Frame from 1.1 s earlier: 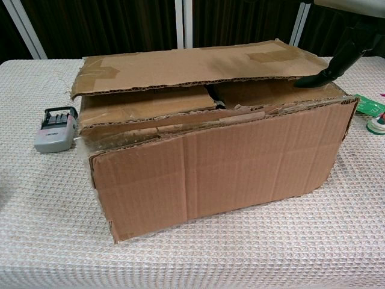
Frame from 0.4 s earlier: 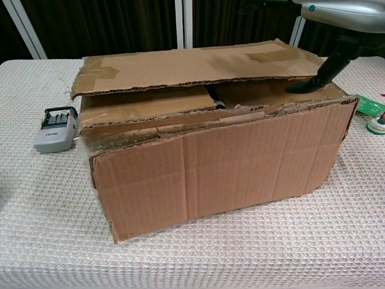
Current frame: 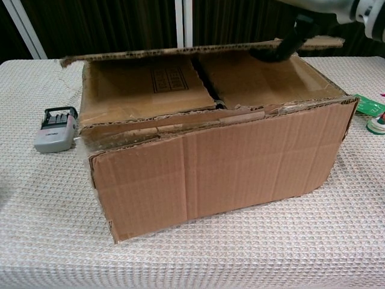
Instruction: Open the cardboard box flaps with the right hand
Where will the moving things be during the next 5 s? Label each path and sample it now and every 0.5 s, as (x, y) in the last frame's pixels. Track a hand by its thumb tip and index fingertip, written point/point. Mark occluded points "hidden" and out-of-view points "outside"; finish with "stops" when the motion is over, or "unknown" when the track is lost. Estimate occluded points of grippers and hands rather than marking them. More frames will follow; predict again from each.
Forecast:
brown cardboard box: (211, 135) (211, 129) (205, 119) (205, 122) (205, 122) (205, 122) (207, 121) (216, 119) stops
right robot hand: (250, 52)/(217, 0) outside outside outside outside (218, 33)/(206, 64) (224, 37)/(223, 69) (239, 5)/(242, 35) outside outside outside

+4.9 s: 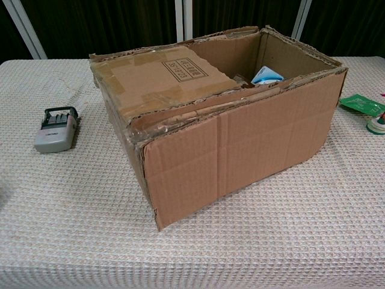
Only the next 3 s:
brown cardboard box: (216, 119) (216, 119) (216, 119) (216, 119) (210, 120) (208, 119) (205, 119)
right robot hand: outside (298, 21)/(265, 0) (242, 58)/(202, 0) (221, 75)/(178, 4) (196, 64)/(153, 0) (138, 37)/(106, 0) (28, 37)/(12, 0)

